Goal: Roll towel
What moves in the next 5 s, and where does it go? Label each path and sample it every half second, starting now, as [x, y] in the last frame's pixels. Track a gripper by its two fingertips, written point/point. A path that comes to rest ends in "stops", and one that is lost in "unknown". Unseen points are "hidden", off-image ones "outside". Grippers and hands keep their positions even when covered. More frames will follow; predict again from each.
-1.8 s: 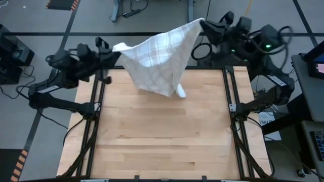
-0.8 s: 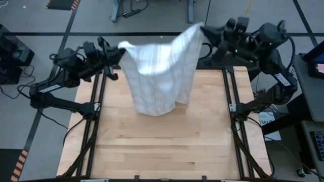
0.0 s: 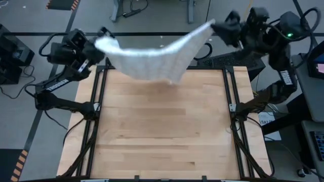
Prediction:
white plaid towel: [154, 58] [154, 102] [159, 116] [160, 117] [159, 98] [157, 87] [168, 108] [173, 110] [174, 108] stops
robot's left gripper: [106, 46]/[106, 47] [111, 86]/[110, 86] [117, 101]/[117, 101] [124, 102]/[124, 102] [128, 67]/[128, 67] [129, 86]/[128, 86] [167, 120]/[167, 120] [180, 127]/[180, 127] [175, 127]/[174, 132] [150, 122]/[151, 130] [145, 123]/[146, 128]
robot's right gripper: [210, 26]/[210, 26] [204, 76]/[204, 76] [207, 88]/[207, 88] [202, 78]/[202, 78] [192, 47]/[192, 47] [197, 47]/[197, 47] [207, 74]/[207, 74] stops

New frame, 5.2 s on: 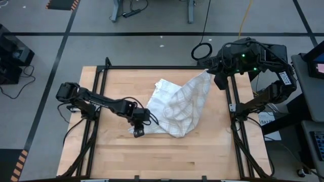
white plaid towel: [175, 107] [175, 107] [175, 107] [175, 107] [174, 105] [172, 103] [171, 107] [173, 109] [173, 109] [167, 109] [160, 110]
robot's left gripper: [142, 125]/[143, 129] [137, 135]/[137, 136] [139, 136]/[140, 138] [130, 123]/[134, 131] [135, 126]/[135, 126] [136, 135]/[136, 135] [136, 144]/[137, 147] [145, 117]/[147, 122] [150, 114]/[150, 116] [141, 114]/[141, 114] [132, 123]/[133, 124]
robot's right gripper: [207, 71]/[207, 71] [207, 70]/[207, 70] [207, 70]/[207, 70] [207, 70]/[207, 70] [205, 62]/[205, 62] [206, 61]/[206, 60] [211, 70]/[211, 70] [217, 73]/[217, 73] [214, 73]/[214, 73] [210, 69]/[210, 69] [194, 65]/[194, 65]

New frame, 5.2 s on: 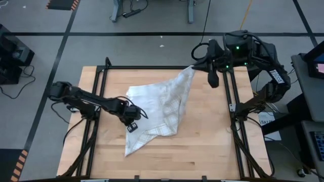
white plaid towel: [157, 110] [157, 110] [157, 111] [157, 111] [159, 111] [161, 112] [162, 113] [165, 114] stops
robot's left gripper: [131, 122]/[131, 123] [150, 95]/[153, 97] [161, 89]/[166, 91] [166, 95]/[170, 97] [169, 95]/[169, 95] [166, 103]/[166, 103] [165, 102]/[166, 103] [178, 88]/[181, 94] [186, 92]/[186, 98] [187, 99]/[187, 100] [186, 102]/[186, 102]
robot's right gripper: [192, 67]/[192, 67] [193, 71]/[193, 70] [194, 72]/[194, 72] [194, 72]/[194, 72] [197, 75]/[197, 75] [202, 80]/[202, 80] [207, 84]/[207, 84] stops

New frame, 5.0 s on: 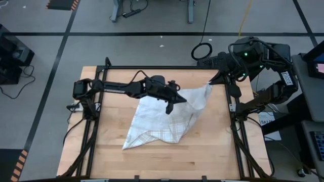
white plaid towel: [166, 114] [166, 114] [166, 114] [166, 114] [166, 114] [166, 114] [165, 114] [165, 113] [164, 112] [164, 106] [165, 93]
robot's left gripper: [186, 102]/[186, 102] [183, 126]/[183, 126] [175, 107]/[177, 112] [165, 113]/[170, 121] [163, 111]/[167, 117] [163, 108]/[167, 115] [165, 107]/[168, 112] [166, 114]/[166, 114] [164, 126]/[164, 126] [166, 135]/[166, 135] [144, 80]/[144, 80]
robot's right gripper: [209, 83]/[209, 83] [207, 78]/[207, 78] [206, 82]/[206, 82] [206, 82]/[206, 82] [206, 81]/[206, 81] [205, 81]/[205, 81] [205, 80]/[205, 80] [204, 79]/[204, 79] [203, 75]/[203, 75] [205, 68]/[205, 68] [207, 38]/[207, 38]

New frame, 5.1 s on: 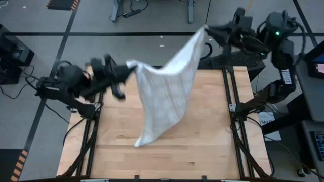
white plaid towel: [165, 90] [159, 51] [162, 47] [166, 67] [166, 92] [168, 107] [170, 113] [170, 114] [161, 65] [154, 62] [160, 91]
robot's left gripper: [137, 63]/[137, 63] [108, 10]/[108, 10] [112, 25]/[112, 25] [105, 64]/[105, 65] [111, 92]/[111, 92] [112, 112]/[112, 112] [121, 149]/[121, 149] [124, 116]/[124, 117] [104, 44]/[104, 44] [113, 46]/[113, 46] [121, 100]/[121, 100]
robot's right gripper: [205, 27]/[205, 27] outside [233, 10]/[234, 10] [225, 52]/[225, 52] [225, 75]/[225, 75] [229, 86]/[229, 86] [231, 102]/[231, 102] [209, 81]/[209, 81] [216, 16]/[216, 16] [210, 33]/[210, 33] [210, 73]/[210, 73]

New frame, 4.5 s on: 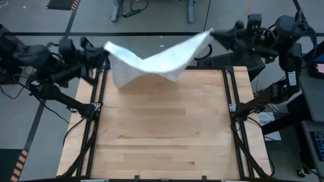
white plaid towel: [154, 62] [160, 91] [165, 109] [166, 115] [168, 122] [165, 123] [164, 122] [165, 122] [165, 123] [164, 121] [163, 118]
robot's left gripper: [113, 46]/[113, 46] [121, 100]/[121, 100] [116, 110]/[116, 110] [122, 127]/[122, 127] [120, 155]/[120, 156] [111, 136]/[111, 136] [117, 134]/[117, 134] [126, 128]/[126, 128] [126, 120]/[126, 121] [125, 113]/[125, 113] [124, 99]/[124, 100]
robot's right gripper: [210, 33]/[210, 33] [210, 73]/[210, 73] [214, 88]/[214, 88] [210, 111]/[210, 111] [219, 135]/[219, 135] [210, 146]/[210, 146] [209, 146]/[209, 146] [207, 130]/[207, 130] [204, 128]/[204, 128] [200, 122]/[201, 122] [198, 116]/[198, 116]

